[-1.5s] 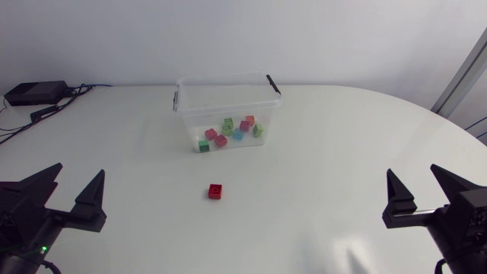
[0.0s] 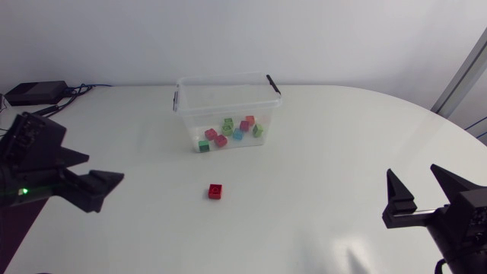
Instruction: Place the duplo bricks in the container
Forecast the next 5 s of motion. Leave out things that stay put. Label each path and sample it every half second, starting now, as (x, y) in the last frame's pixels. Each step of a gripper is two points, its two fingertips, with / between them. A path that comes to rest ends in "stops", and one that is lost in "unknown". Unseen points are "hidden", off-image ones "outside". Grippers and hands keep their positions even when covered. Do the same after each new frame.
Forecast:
red duplo brick: (215, 192) (215, 192) (215, 192) (215, 192) (215, 192) (215, 192) hidden hidden hidden (216, 132) (216, 132)
red duplo brick: (221, 141) (221, 141) (221, 141) (221, 141) (221, 141) (221, 141) hidden hidden hidden (230, 139) (231, 139)
robot's left gripper: (93, 164)/(128, 185) (135, 175)/(152, 215) (178, 180)/(182, 213) (208, 166)/(202, 196) (217, 181)/(211, 209) (220, 185)/(218, 203) (221, 185)/(222, 194) (224, 124)/(231, 133) (196, 48)/(207, 51) (197, 75)/(217, 81) (155, 29)/(188, 38)

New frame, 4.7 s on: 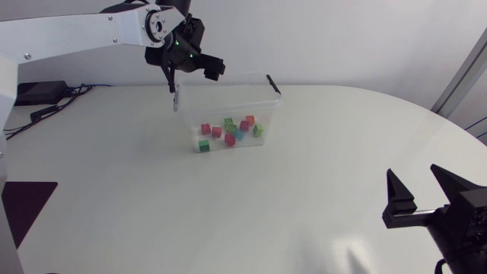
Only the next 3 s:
robot's left gripper: (193, 70)/(218, 77) outside/(150, 2) (69, 8)/(120, 20) (5, 37)/(65, 43) outside/(22, 92) outside outside/(25, 139)

